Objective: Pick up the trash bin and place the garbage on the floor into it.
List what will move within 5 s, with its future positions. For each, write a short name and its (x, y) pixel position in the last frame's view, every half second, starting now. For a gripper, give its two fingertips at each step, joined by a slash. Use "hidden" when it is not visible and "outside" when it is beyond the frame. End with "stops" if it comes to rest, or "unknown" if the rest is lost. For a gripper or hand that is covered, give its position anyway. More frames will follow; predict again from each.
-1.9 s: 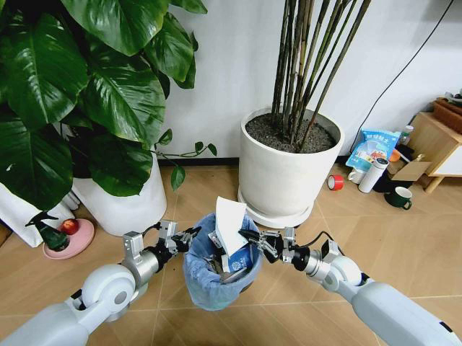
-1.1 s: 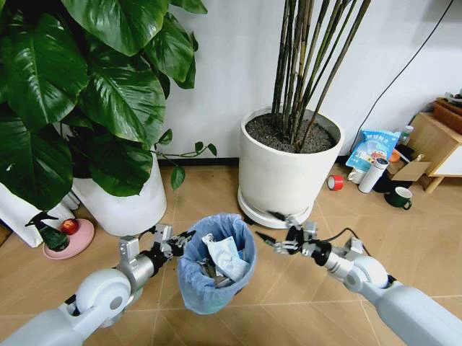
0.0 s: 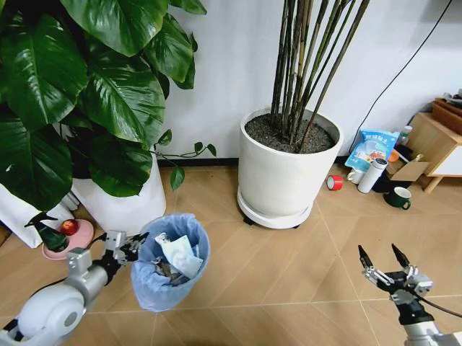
trash bin with blue liner: (170, 262) (158, 270) (145, 278) (141, 278) (143, 272) (146, 267) (146, 265) (146, 261) stops
white paper wrapper: (181, 257) (170, 263) (158, 269) (155, 269) (156, 264) (159, 259) (159, 257) (159, 253) stops
robot's left gripper: (146, 234)/(146, 234) (122, 244)/(122, 244) (110, 259)/(110, 259) (110, 255)/(110, 255) (112, 252)/(112, 252) (114, 246)/(114, 246) (115, 242)/(115, 242) (115, 238)/(115, 238) stops
robot's right gripper: (390, 245)/(362, 248) (357, 260)/(333, 262) (353, 259)/(329, 260) (357, 261)/(333, 261) (358, 260)/(333, 260) (361, 259)/(336, 259) (364, 260)/(338, 261) stops

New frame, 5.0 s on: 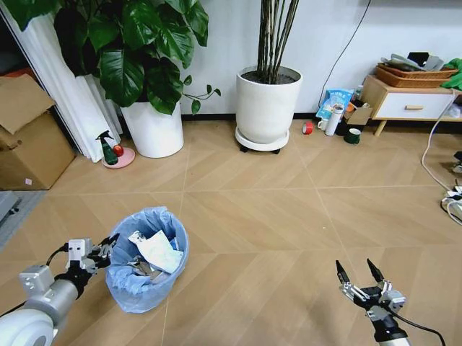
trash bin with blue liner: (147, 259) (148, 259) (148, 255) (149, 251) (150, 252) (150, 252) (148, 253) (144, 251) (139, 249) (141, 238) (138, 241)
white paper wrapper: (160, 252) (160, 252) (161, 247) (162, 244) (162, 245) (162, 245) (161, 245) (155, 243) (149, 241) (149, 230) (146, 233)
robot's left gripper: (116, 236)/(116, 236) (116, 236)/(117, 236) (118, 233)/(118, 233) (119, 228)/(119, 228) (120, 229)/(120, 229) (119, 229)/(120, 229) (118, 231)/(118, 231) (116, 227)/(116, 227) (111, 230)/(112, 230) (112, 222)/(116, 221) (93, 221)/(111, 216)
robot's right gripper: (366, 261)/(339, 263) (366, 259)/(339, 262) (364, 257)/(338, 259) (363, 256)/(337, 258) (364, 255)/(338, 257) (365, 255)/(339, 258) (365, 255)/(339, 258) (370, 254)/(343, 258) (364, 253)/(338, 257) (367, 252)/(341, 256) (370, 249)/(342, 251)

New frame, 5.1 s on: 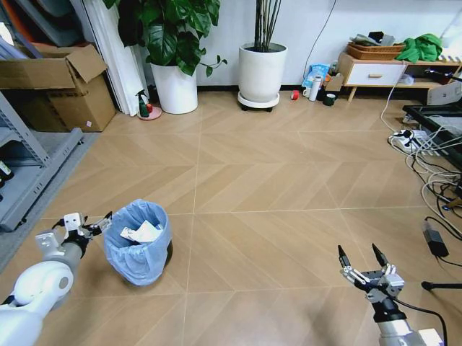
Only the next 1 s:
robot's left gripper: (88, 219)/(110, 214) (101, 213)/(128, 209) (129, 220)/(155, 217)
robot's right gripper: (370, 246)/(342, 248) (384, 219)/(354, 216) (333, 208)/(309, 206)

